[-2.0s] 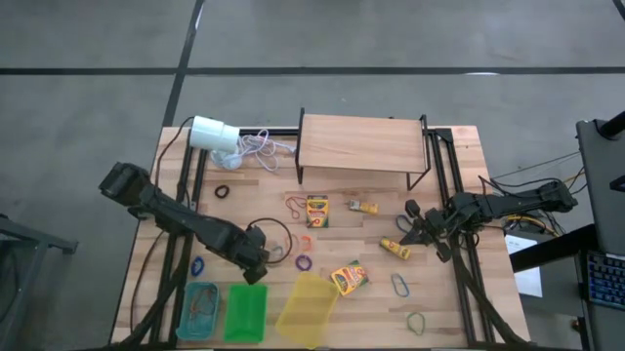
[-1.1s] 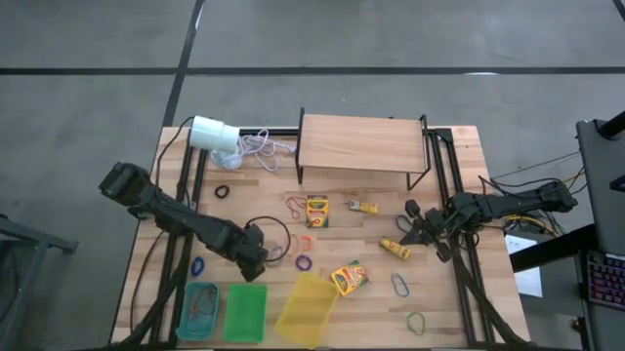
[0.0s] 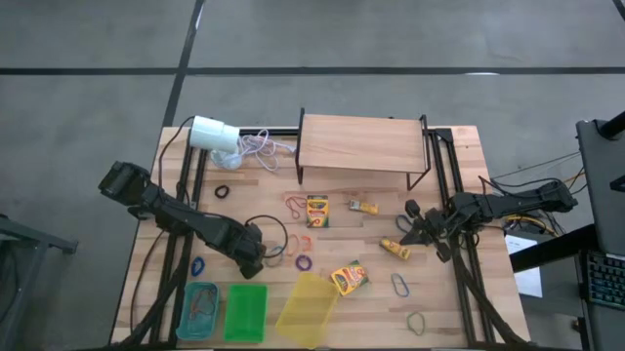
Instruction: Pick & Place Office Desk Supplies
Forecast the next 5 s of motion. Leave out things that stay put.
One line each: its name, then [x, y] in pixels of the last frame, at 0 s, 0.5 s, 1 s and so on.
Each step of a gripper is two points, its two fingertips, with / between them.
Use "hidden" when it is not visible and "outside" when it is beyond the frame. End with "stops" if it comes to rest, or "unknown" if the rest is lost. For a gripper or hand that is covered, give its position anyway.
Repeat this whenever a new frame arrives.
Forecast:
robot's left gripper: [245, 253]/[246, 255] [245, 254]/[246, 254] [248, 251]/[248, 251] [250, 247]/[250, 247] [259, 248]/[259, 249] [258, 250]/[261, 260] [254, 251]/[258, 264] [251, 251]/[256, 263] [251, 252]/[255, 260] [253, 253]/[254, 255] [254, 253]/[254, 253]

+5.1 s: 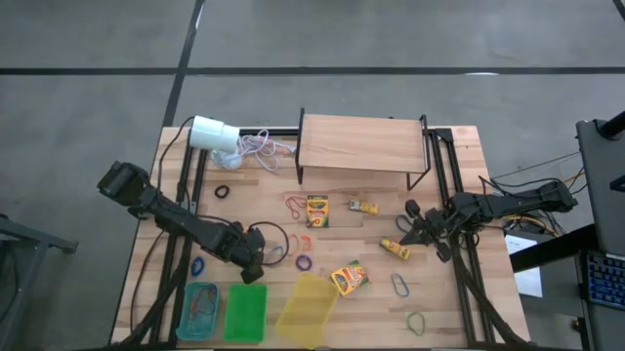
robot's left gripper: [254, 253]/[254, 253] [253, 254]/[255, 257] [254, 254]/[257, 262] [253, 257]/[256, 263] [253, 259]/[255, 265] [254, 261]/[254, 262] [254, 261]/[254, 261] [256, 251]/[256, 251] [253, 248]/[254, 248] [223, 269]/[223, 269] [218, 279]/[218, 280]

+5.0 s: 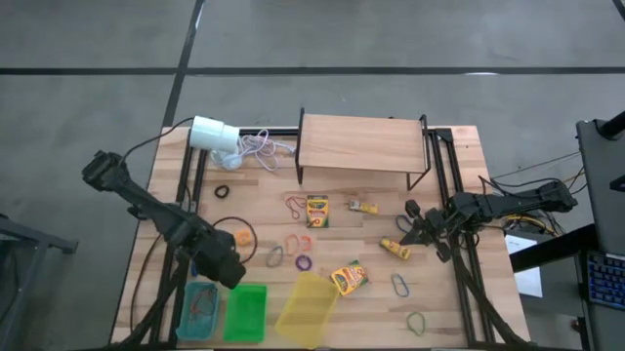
robot's left gripper: [218, 279]/[218, 280] [199, 294]/[200, 294] [200, 304]/[200, 304] [198, 297]/[198, 297] [197, 298]/[202, 299] [192, 302]/[202, 303] [192, 305]/[202, 306] [219, 266]/[227, 271] [255, 232]/[261, 238] [266, 243]/[271, 249] [269, 245]/[273, 252]

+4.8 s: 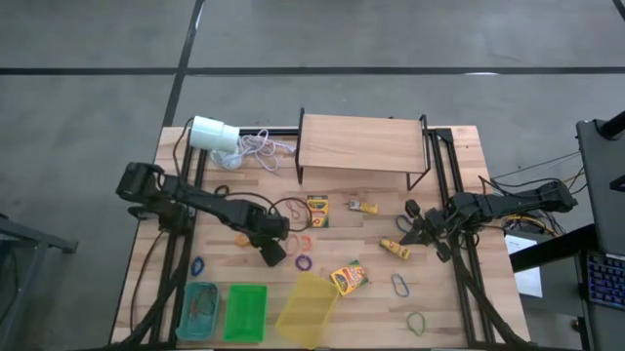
gray-blue rubber band: hidden hidden hidden hidden hidden hidden hidden [235, 272] [221, 288] [204, 305] hidden
robot's left gripper: [267, 245]/[272, 252] [268, 245]/[272, 252] [271, 248]/[271, 249] [272, 249]/[272, 249] [273, 250]/[273, 250] [268, 248]/[268, 248] [262, 243]/[262, 243] [241, 248]/[241, 248] [209, 281]/[209, 281] [191, 295]/[191, 295] [189, 300]/[189, 300]

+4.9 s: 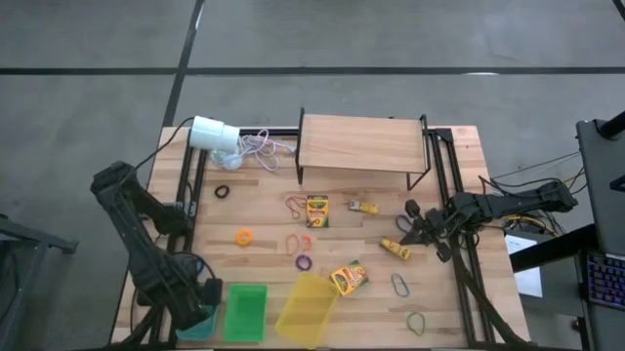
robot's left gripper: [188, 299]/[188, 299] [192, 304]/[192, 304] [194, 308]/[197, 309] [193, 308]/[200, 309] [204, 282]/[211, 283] [239, 240]/[244, 244] [274, 227]/[277, 232] [285, 236]/[287, 241] stops

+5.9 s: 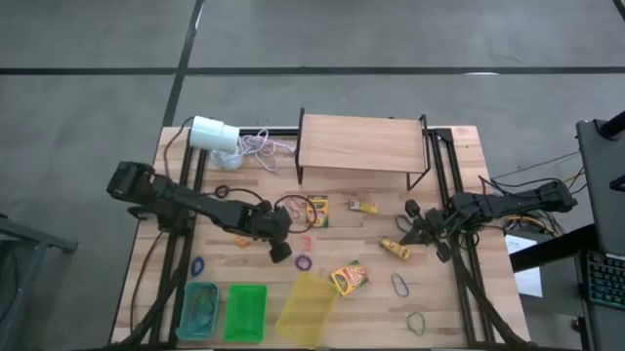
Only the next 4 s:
robot's left gripper: [286, 233]/[286, 233] [265, 237]/[265, 237] [240, 252]/[240, 252] [224, 266]/[225, 266] [197, 286]/[197, 286] [192, 302]/[193, 302] [193, 303]/[194, 303] [195, 302]/[199, 304] [194, 301]/[202, 304]

